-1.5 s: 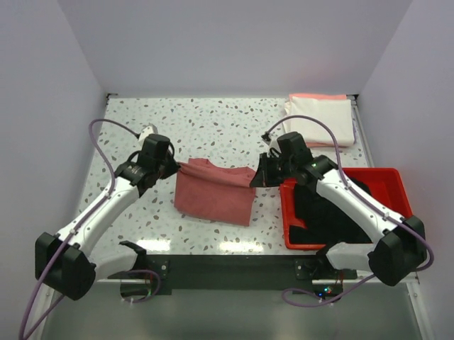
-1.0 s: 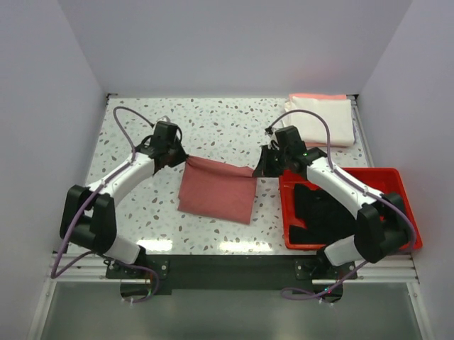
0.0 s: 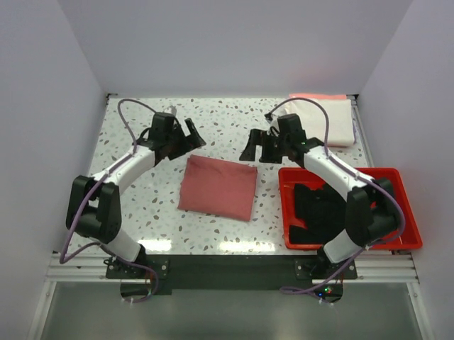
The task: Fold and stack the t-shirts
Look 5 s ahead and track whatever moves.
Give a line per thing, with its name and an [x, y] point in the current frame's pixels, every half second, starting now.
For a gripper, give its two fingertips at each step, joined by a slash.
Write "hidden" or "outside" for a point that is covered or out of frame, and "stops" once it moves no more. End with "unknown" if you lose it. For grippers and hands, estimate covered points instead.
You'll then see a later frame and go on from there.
dusty red t-shirt: [218, 188] [218, 186] [218, 184] [219, 183] [219, 183] [219, 183] [218, 182] [216, 181] [218, 177] [229, 169] [247, 152]
robot's left gripper: [186, 152]/[205, 143] [196, 165]/[215, 157] [196, 164]/[214, 156] [186, 153]/[206, 145] [160, 166]/[180, 154] [151, 188]/[171, 173] [151, 189]/[172, 175] [147, 193]/[168, 178] [145, 191]/[166, 176] [146, 179]/[166, 164] [144, 177]/[164, 162]
robot's right gripper: [241, 159]/[259, 161] [233, 170]/[251, 171] [231, 164]/[250, 165] [236, 155]/[257, 154] [241, 174]/[263, 171] [242, 189]/[264, 188] [241, 186]/[254, 185] [240, 182]/[241, 182] [244, 173]/[246, 173] [254, 158]/[256, 157] [269, 136]/[271, 135]

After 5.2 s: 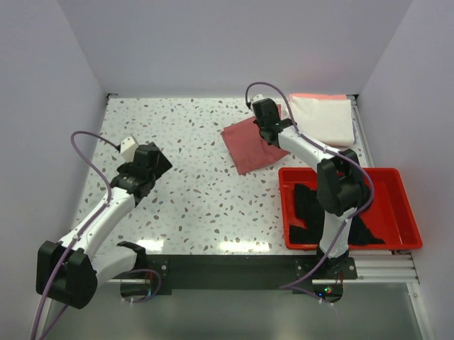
dusty red t-shirt: [257, 142] [271, 122] [284, 112] [290, 107] [292, 103] [304, 102] [312, 106] [316, 114] stops
robot's left gripper: [143, 176]/[163, 162] [141, 178]/[161, 162] [139, 180]/[158, 163] [138, 182]/[157, 165] [137, 183]/[156, 166] [136, 184]/[156, 166] [137, 185]/[157, 168] [138, 185]/[157, 168] [137, 185]/[156, 168] [136, 186]/[156, 168] [134, 190]/[154, 172]
robot's right gripper: [277, 129]/[278, 128] [288, 109]/[290, 108] [301, 97]/[303, 97] [302, 97]/[303, 96] [305, 84]/[307, 83] [317, 87]/[319, 86] [337, 100]/[339, 99] [342, 109]/[344, 109] [343, 113]/[345, 113] [334, 115]/[358, 112] [304, 109]/[331, 109]

